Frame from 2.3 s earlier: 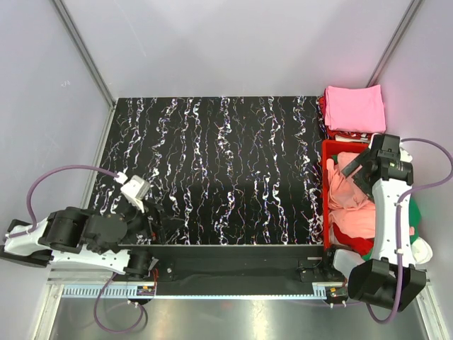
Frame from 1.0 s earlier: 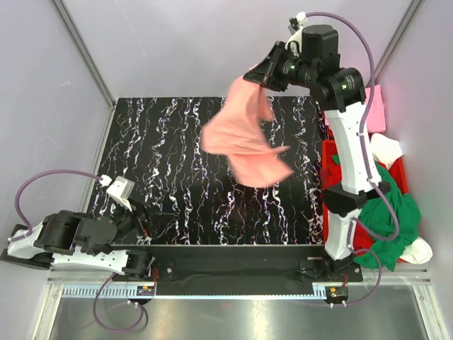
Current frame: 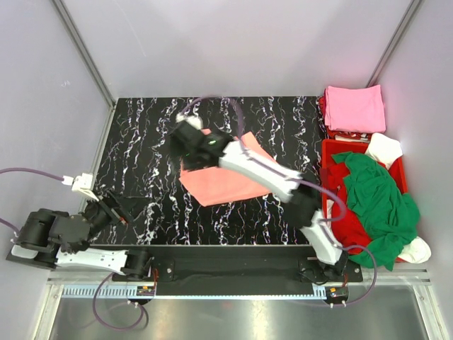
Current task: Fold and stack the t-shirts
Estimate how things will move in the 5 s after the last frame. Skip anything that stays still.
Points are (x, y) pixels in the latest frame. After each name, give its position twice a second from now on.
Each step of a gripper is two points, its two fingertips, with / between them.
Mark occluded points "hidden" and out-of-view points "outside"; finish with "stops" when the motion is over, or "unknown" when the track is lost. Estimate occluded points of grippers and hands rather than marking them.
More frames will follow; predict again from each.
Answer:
salmon pink t-shirt: (232, 171) (234, 169) (235, 169) (238, 174) (242, 182) (248, 183) (250, 183) (247, 198) (244, 216) (243, 221) (243, 221)
robot's left gripper: (135, 199)/(150, 198) (141, 199)/(159, 198) (140, 199)/(157, 198) (149, 196)/(173, 198) (164, 184)/(192, 186) (205, 204)/(226, 208) (220, 217)/(221, 218) (192, 137)/(192, 137) (156, 151)/(175, 146) (159, 195)/(171, 190) (171, 214)/(182, 209)
robot's right gripper: (177, 170)/(201, 165) (181, 185)/(196, 179) (191, 183)/(191, 183) (234, 163)/(234, 163) (301, 190)/(301, 190) (299, 209)/(299, 209) (298, 209)/(298, 209) (315, 179)/(315, 179) (321, 178)/(321, 178) (308, 190)/(308, 190) (307, 192)/(307, 192)

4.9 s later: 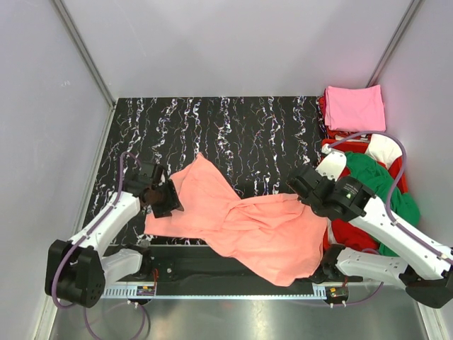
salmon pink t-shirt: (243, 221) (243, 221) (243, 221) (245, 213) (246, 204) (224, 192) (211, 183) (235, 180) (235, 180) (234, 178) (225, 167)
robot's left gripper: (172, 214)/(182, 209) (170, 219)/(182, 213) (174, 217)/(181, 214) (179, 212)/(179, 212) (161, 147)/(161, 147) (75, 137)/(75, 137) (131, 67)/(132, 67) (156, 140)/(177, 133) (174, 169)/(195, 164) (176, 170)/(195, 164) (152, 141)/(169, 135)
robot's right gripper: (307, 191)/(307, 191) (307, 194)/(307, 194) (307, 194)/(307, 194) (307, 195)/(307, 195) (318, 173)/(318, 173) (361, 155)/(361, 155) (297, 96)/(297, 96) (276, 142)/(298, 145) (266, 156)/(289, 160) (255, 161)/(275, 164) (235, 141)/(254, 147)

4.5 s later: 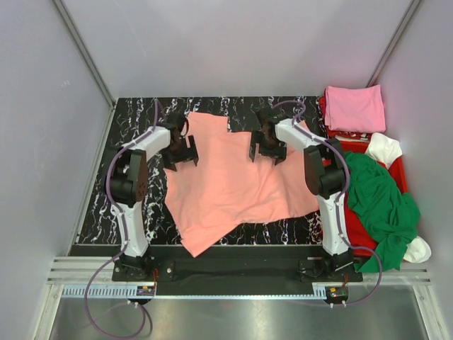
salmon pink t-shirt: (234, 178) (225, 167) (215, 155) (214, 154) (216, 153) (218, 153) (218, 153) (215, 152) stops
robot's left gripper: (176, 170)/(195, 164) (152, 141)/(169, 135) (136, 141)/(158, 133) (143, 192)/(165, 183) (144, 190)/(165, 182) (144, 189)/(166, 181) (146, 189)/(167, 182) stops
robot's right gripper: (255, 161)/(275, 164) (235, 141)/(254, 147) (259, 155)/(281, 159) (278, 186)/(296, 193) (289, 173)/(290, 174) (292, 178)/(315, 182) (296, 187)/(306, 189) (289, 161)/(289, 161) (263, 166)/(283, 163) (271, 152)/(284, 155) (267, 154)/(275, 156)

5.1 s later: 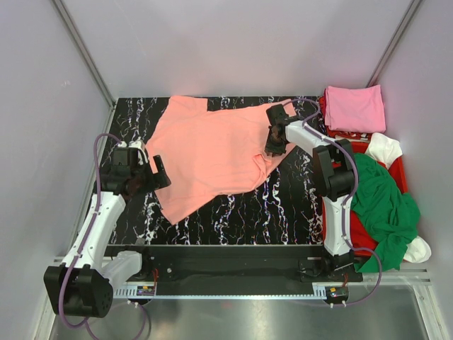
salmon pink t-shirt: (212, 151) (213, 151) (219, 153) (222, 154) (222, 154) (222, 154) (222, 154) (225, 152) (228, 148) stops
robot's left gripper: (148, 188)/(170, 182) (148, 188)/(170, 182) (148, 188)/(170, 182) (154, 195)/(175, 188) (157, 179)/(176, 173) (156, 213)/(176, 203) (162, 224)/(179, 213) (173, 215)/(173, 215) (174, 148)/(178, 146) (171, 160)/(184, 154) (179, 168)/(192, 163)
robot's right gripper: (269, 154)/(272, 155) (279, 162)/(279, 162) (298, 192)/(321, 199) (288, 161)/(310, 170) (263, 164)/(284, 168) (262, 173)/(284, 178) (265, 178)/(287, 183) (266, 182)/(288, 187) (268, 183)/(289, 188) stops

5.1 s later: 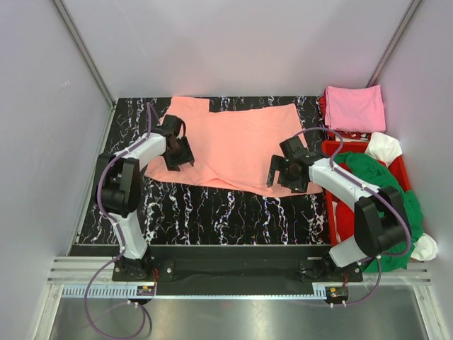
salmon pink t-shirt: (229, 147) (229, 147) (229, 147) (224, 156) (218, 165) (217, 168) (217, 167) (217, 158) (219, 154) stops
robot's left gripper: (180, 169)/(192, 164) (183, 169)/(192, 165) (189, 162)/(189, 162) (180, 181)/(180, 181) (169, 214)/(169, 214) (167, 227)/(167, 227) (164, 222)/(164, 222) (162, 178)/(162, 178) (172, 143)/(172, 143) (174, 141)/(177, 141) (159, 124)/(177, 120)
robot's right gripper: (269, 186)/(291, 191) (271, 190)/(292, 195) (271, 193)/(293, 198) (278, 194)/(300, 202) (289, 207)/(309, 221) (301, 210)/(304, 213) (303, 211)/(303, 211) (301, 176)/(301, 176) (301, 157)/(301, 157) (301, 155)/(301, 155) (288, 130)/(307, 140)

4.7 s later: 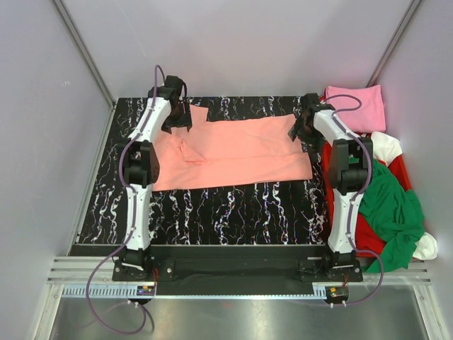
salmon pink t-shirt: (219, 150) (219, 150) (219, 150) (225, 146) (227, 144) (227, 144) (227, 144) (227, 144) (225, 146) (221, 162) (220, 181)
robot's left gripper: (171, 132)/(186, 130) (153, 151)/(165, 147) (159, 190)/(166, 186) (157, 191)/(163, 187) (154, 191)/(160, 188) (145, 180)/(160, 169) (141, 182)/(155, 170) (143, 180)/(155, 170) (150, 172)/(150, 172) (129, 185)/(129, 185) (139, 216)/(150, 202)
robot's right gripper: (295, 141)/(313, 152) (226, 133)/(236, 135) (183, 157)/(185, 157) (188, 159)/(190, 159) (222, 123)/(232, 123) (253, 134)/(274, 136) (289, 181)/(308, 191) (292, 171)/(307, 183) (299, 175)/(300, 175) (302, 186)/(302, 186) (301, 190)/(316, 204)

